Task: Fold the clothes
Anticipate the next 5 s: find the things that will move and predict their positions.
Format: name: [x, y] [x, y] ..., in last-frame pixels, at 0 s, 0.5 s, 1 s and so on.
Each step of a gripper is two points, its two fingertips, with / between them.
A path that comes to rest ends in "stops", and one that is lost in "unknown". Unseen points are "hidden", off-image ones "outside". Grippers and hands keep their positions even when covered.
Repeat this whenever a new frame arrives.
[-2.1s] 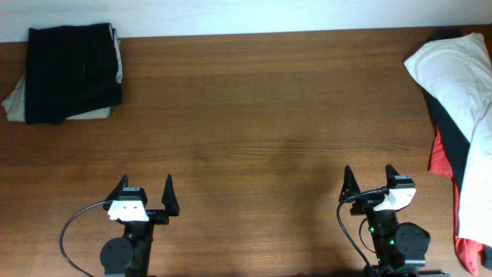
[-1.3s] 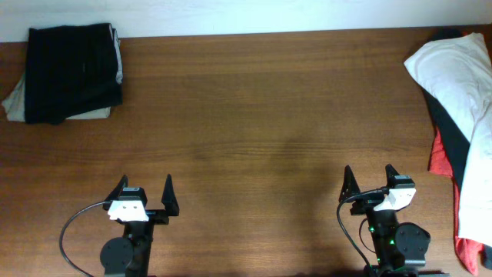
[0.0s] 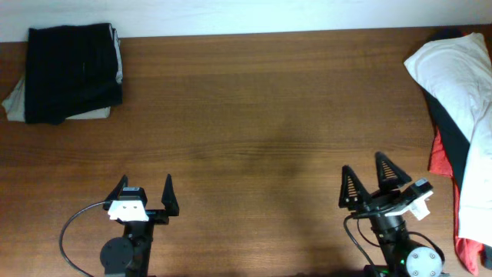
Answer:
white T-shirt: [469, 119] [469, 119] [469, 119] [469, 119] [386, 118] [304, 116] [221, 115] [221, 115] [221, 115] [221, 115] [234, 115]
robot's right gripper: [347, 166]/[377, 153] [407, 46]/[448, 57] outside [478, 120]/outside [489, 121]/[489, 122] [347, 32]/[347, 32] [209, 102]/[237, 90] [282, 132]/[308, 133] [272, 146]/[294, 148] [280, 151]/[288, 151] [313, 141]/[313, 141]

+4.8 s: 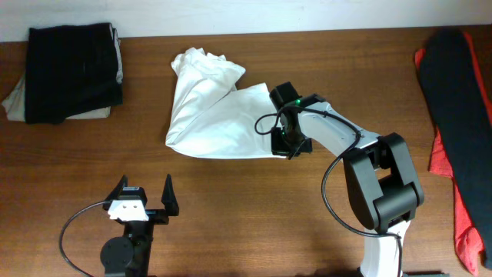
white T-shirt: [221, 115] [254, 121] [285, 130] [298, 133] [298, 133] [298, 133] [298, 133] [298, 133] [297, 132] [295, 135] [276, 142]
robot's left gripper: [128, 177]/[169, 177] [128, 177]/[169, 177] [128, 177]/[169, 177] [142, 167]/[185, 179] [192, 80]/[219, 107] [240, 68]/[273, 79] [230, 86]/[261, 91] [235, 93]/[236, 93] [232, 80]/[260, 84] [235, 96]/[244, 98] [199, 128]/[199, 128]
robot's right gripper: [285, 153]/[285, 154] [389, 135]/[390, 135] [358, 110]/[391, 133] [353, 93]/[383, 116] stops

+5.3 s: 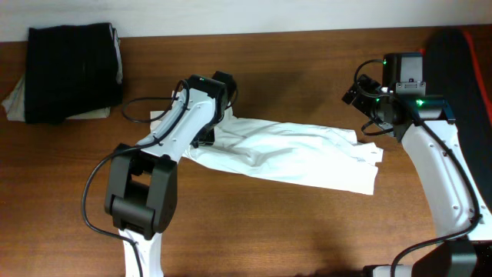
white T-shirt: [265, 146] [264, 146] [261, 146] [258, 146] [252, 149] [251, 149] [250, 149] [247, 148] [244, 148] stops
robot's left gripper: [169, 141]/[193, 142] [194, 115]/[225, 120] [198, 122]/[202, 124] [158, 131]/[161, 130] [149, 174]/[159, 170] [163, 151]/[194, 136] [187, 113]/[215, 104] [180, 118]/[205, 110] [178, 117]/[188, 113] [177, 113]/[187, 109] [188, 115]/[191, 114]
robot's right gripper: [352, 92]/[382, 115] [352, 92]/[382, 115] [352, 92]/[382, 115] [352, 92]/[382, 115] [361, 114]/[394, 136] [341, 140]/[369, 156] [331, 142]/[359, 158] [312, 143]/[342, 155] stops

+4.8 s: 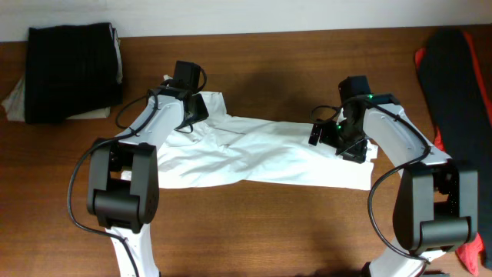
white T-shirt: [244, 148] [241, 148] [237, 150] [234, 152] [234, 152] [234, 151] [234, 147] [234, 127] [224, 174] [248, 140] [248, 150]
robot's left gripper: [183, 117]/[196, 112] [183, 120]/[183, 120] [157, 142]/[157, 142] [152, 139]/[152, 139] [153, 138]/[153, 138] [153, 136]/[153, 136] [154, 135]/[154, 135] [117, 131]/[117, 131] [47, 139]/[47, 139] [118, 53]/[136, 46] [127, 110]/[150, 106]
robot's right gripper: [311, 144]/[343, 157] [313, 145]/[346, 157] [334, 150]/[368, 164] [324, 117]/[351, 129] [315, 121]/[339, 129] [302, 125]/[323, 128] [323, 117]/[323, 117] [367, 91]/[367, 91] [439, 103]/[439, 103] [345, 62]/[362, 68] [351, 99]/[377, 112]

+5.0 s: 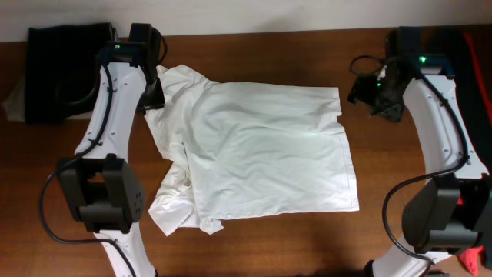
white T-shirt: [248, 150] [248, 150] [245, 148] [241, 150] [241, 150] [245, 149] [267, 143] [278, 140] [276, 140] [253, 135] [250, 135]
robot's left gripper: [127, 110]/[150, 106] [156, 124]/[156, 124] [150, 128]/[150, 128] [108, 91]/[118, 88] [148, 99]/[183, 92] [148, 98]/[183, 91] [148, 98]/[183, 92] [178, 106]/[178, 106] [179, 115]/[179, 115] [134, 97]/[155, 91] [128, 71]/[166, 64]
robot's right gripper: [351, 99]/[377, 112] [333, 135]/[338, 137] [332, 147]/[335, 148] [365, 119]/[366, 119] [303, 85]/[303, 85] [314, 91]/[314, 91] [384, 89]/[390, 91] [363, 42]/[390, 54] [340, 46]/[372, 58] stops

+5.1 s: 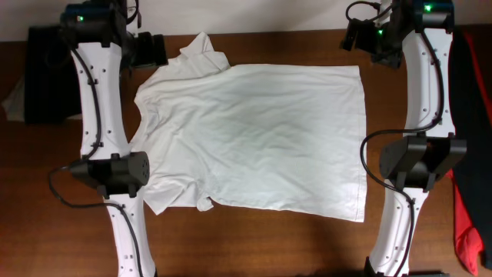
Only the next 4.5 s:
robot's left gripper: [129, 68]/[167, 61] [126, 157]/[168, 143] [161, 228]/[192, 211] [154, 211]/[181, 196] [167, 203]/[169, 202] [166, 199]/[166, 199] [168, 196]/[168, 196] [170, 193]/[170, 193] stops
robot's right gripper: [340, 46]/[372, 58] [340, 46]/[372, 58] [340, 46]/[372, 58] [340, 46]/[372, 58] [340, 46]/[372, 58] [343, 72]/[376, 87] [383, 120]/[423, 140] [350, 194]/[373, 209] [349, 207]/[365, 221] [353, 213]/[368, 228]

